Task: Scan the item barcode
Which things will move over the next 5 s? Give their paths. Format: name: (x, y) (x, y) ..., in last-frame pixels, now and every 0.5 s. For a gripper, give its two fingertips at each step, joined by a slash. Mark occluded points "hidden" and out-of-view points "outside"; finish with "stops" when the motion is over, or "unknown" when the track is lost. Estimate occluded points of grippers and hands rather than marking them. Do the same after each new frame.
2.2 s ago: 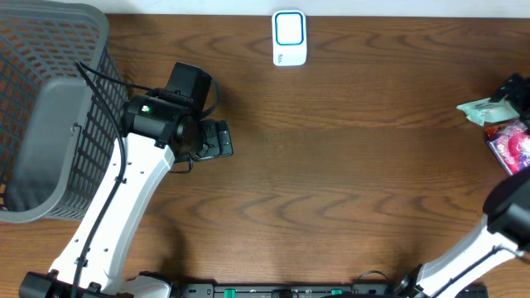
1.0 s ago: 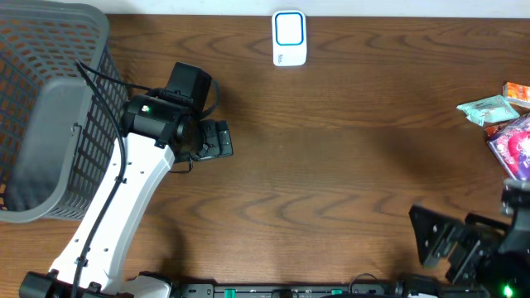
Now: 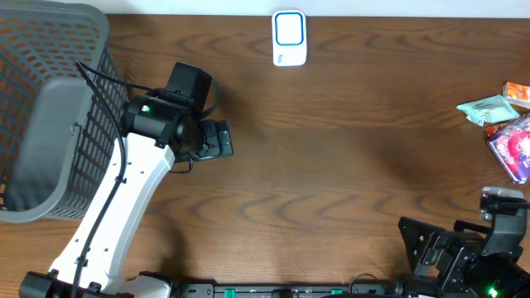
right gripper: (401, 218)/(457, 221) (392, 223)/(448, 215) (382, 212)/(438, 198) (373, 190)/(428, 174) (373, 174)/(426, 164) (375, 170)/(426, 162) (380, 170)/(431, 166) stops

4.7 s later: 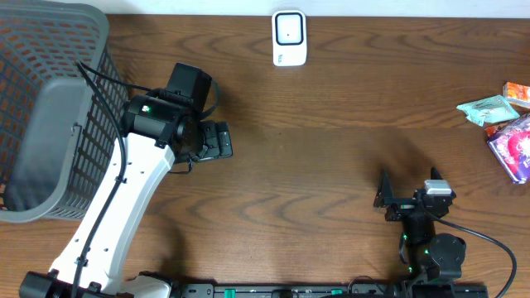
left gripper: (220, 142)/(205, 147) (215, 148)/(200, 151) (197, 160)/(178, 161) (176, 171)/(137, 178) (168, 158)/(123, 178) (177, 161)/(131, 166) (180, 162)/(133, 165) stops

